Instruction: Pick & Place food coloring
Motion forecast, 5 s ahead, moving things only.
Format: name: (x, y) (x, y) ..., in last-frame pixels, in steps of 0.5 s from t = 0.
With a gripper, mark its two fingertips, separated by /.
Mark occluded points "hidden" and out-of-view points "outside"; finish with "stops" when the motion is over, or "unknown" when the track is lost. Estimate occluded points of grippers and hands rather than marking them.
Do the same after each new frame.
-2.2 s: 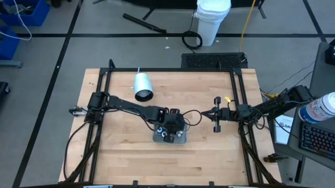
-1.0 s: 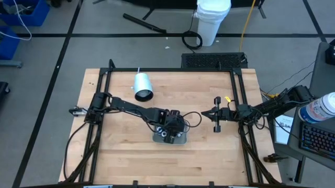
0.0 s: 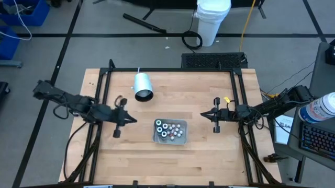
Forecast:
robot's left gripper: (139, 120)/(138, 121) (134, 121)/(134, 121) (135, 116)/(135, 116) (132, 116)/(132, 116) (131, 115)/(131, 115) (131, 115)/(131, 115) (131, 115)/(131, 115) (132, 116)/(132, 116) (133, 117)/(133, 117) (134, 114)/(133, 115) (133, 113)/(133, 114)
robot's right gripper: (200, 113)/(200, 113) (200, 114)/(200, 114) (201, 110)/(201, 110) (204, 112)/(204, 112) (205, 111)/(205, 111) (208, 110)/(208, 110) (211, 108)/(211, 108) (213, 104)/(213, 104) stops

